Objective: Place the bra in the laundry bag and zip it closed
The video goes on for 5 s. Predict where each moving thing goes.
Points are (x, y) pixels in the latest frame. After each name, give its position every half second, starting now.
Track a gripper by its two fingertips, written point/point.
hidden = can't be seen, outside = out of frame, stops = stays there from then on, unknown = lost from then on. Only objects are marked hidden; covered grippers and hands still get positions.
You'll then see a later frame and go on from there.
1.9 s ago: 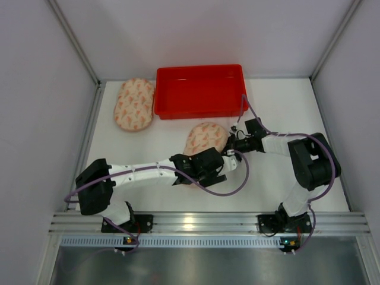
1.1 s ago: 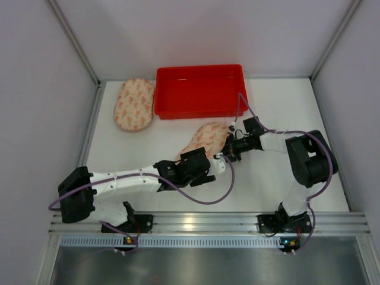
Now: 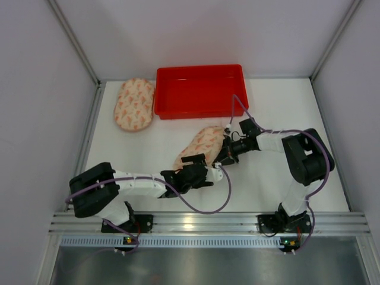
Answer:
robot's left gripper: (194, 157)/(199, 174) (194, 165)/(197, 185) (213, 182)/(210, 188) (208, 179)/(203, 187) (203, 177)/(199, 185) (205, 176)/(202, 183) (205, 177)/(200, 183) (204, 177)/(202, 179) (201, 177)/(201, 177) (200, 182)/(200, 182) (194, 200)/(194, 200)

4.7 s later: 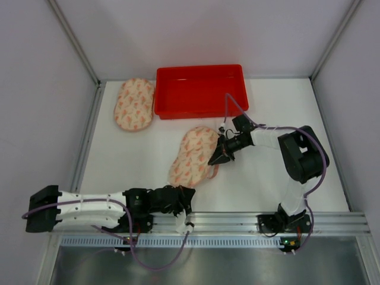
floral mesh laundry bag: (194, 157) (192, 155) (190, 153) (188, 150) stops
robot's left gripper: (195, 192)/(195, 192) (202, 202)/(202, 202) (209, 180)/(209, 180) (210, 171)/(210, 171) (213, 173)/(213, 173) (206, 174)/(206, 179) (187, 161)/(190, 181) (187, 165)/(188, 187) (187, 159)/(189, 179) (193, 154)/(195, 172) (193, 157)/(196, 176)
robot's right gripper: (209, 164)/(209, 164) (206, 160)/(213, 165) (209, 155)/(218, 161) (211, 161)/(219, 167) (212, 166)/(212, 166) (211, 165)/(211, 165) stops

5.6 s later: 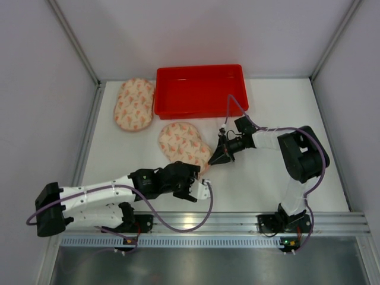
robot's left gripper: (192, 169)/(190, 187) (188, 163)/(187, 180) (193, 155)/(194, 173) (196, 153)/(197, 171) (192, 160)/(190, 181) (209, 183)/(204, 192) (211, 185)/(205, 192) (205, 178)/(201, 184) (200, 186)/(200, 186) (207, 186)/(200, 193) (206, 176)/(200, 184)

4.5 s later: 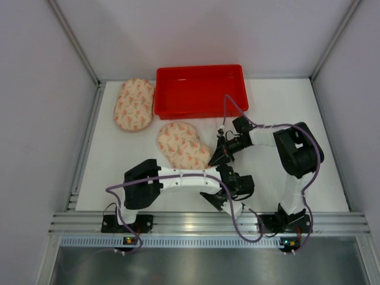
floral mesh laundry bag: (183, 149) (185, 151) (186, 152) (186, 150) (190, 151) (190, 146) (181, 145) (177, 142) (176, 142) (177, 140) (180, 139)
robot's left gripper: (210, 185)/(203, 192) (206, 176)/(200, 183) (203, 179)/(203, 179) (198, 192)/(198, 192) (200, 174)/(198, 187) (190, 178)/(194, 183) (185, 181)/(190, 182) (171, 177)/(178, 177) (173, 171)/(175, 171) (172, 171)/(172, 171) (169, 169)/(169, 169)
robot's right gripper: (209, 165)/(209, 165) (210, 167)/(210, 167) (211, 168)/(211, 168) (212, 166)/(212, 166) (216, 168)/(216, 168) (209, 164)/(210, 164) (193, 166)/(193, 166) (186, 164)/(186, 164) (183, 163)/(183, 163) (186, 161)/(186, 161) (195, 159)/(195, 159)

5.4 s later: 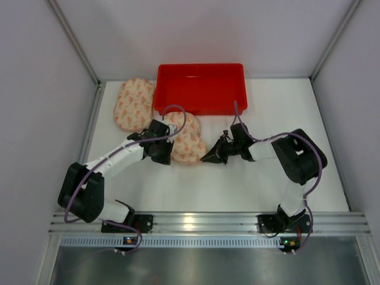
floral mesh laundry bag: (185, 138) (185, 140) (188, 141) (193, 140) (194, 138) (194, 139) (196, 141) (200, 142) (202, 143) (202, 144) (199, 152)
robot's left gripper: (169, 163)/(169, 163) (180, 165)/(180, 165) (192, 172)/(192, 172) (195, 169)/(195, 169) (202, 167)/(202, 167) (201, 168)/(201, 168) (197, 164)/(197, 164) (181, 149)/(191, 154) (163, 157)/(177, 153) (166, 161)/(180, 154) (167, 160)/(180, 154)
robot's right gripper: (202, 160)/(202, 160) (203, 153)/(211, 163) (209, 151)/(217, 163) (226, 150)/(233, 162) (209, 158)/(217, 168) (212, 161)/(212, 161) (214, 159)/(214, 159) (222, 161)/(223, 161) (225, 161)/(236, 166) (226, 127)/(236, 129) (221, 157)/(223, 157)

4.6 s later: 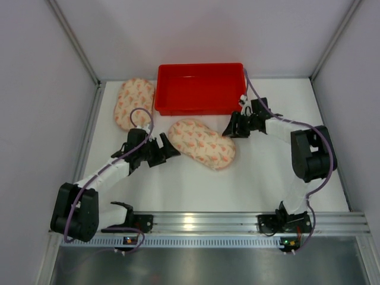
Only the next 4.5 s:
floral mesh laundry bag: (202, 144) (198, 155) (195, 163) (196, 159) (197, 156) (196, 151) (175, 122) (144, 98) (128, 93) (133, 95)
robot's left gripper: (166, 160)/(180, 154) (167, 160)/(180, 154) (172, 160)/(180, 156) (175, 149)/(187, 143) (178, 167)/(190, 161) (189, 153)/(190, 152) (175, 128)/(175, 128) (125, 88)/(125, 88) (118, 89)/(118, 89) (126, 90)/(126, 90)
robot's right gripper: (223, 135)/(229, 136) (219, 158)/(221, 158) (212, 165)/(218, 167) (210, 163)/(220, 165) (208, 166)/(219, 169) (207, 163)/(218, 165) (227, 142)/(241, 145) stops

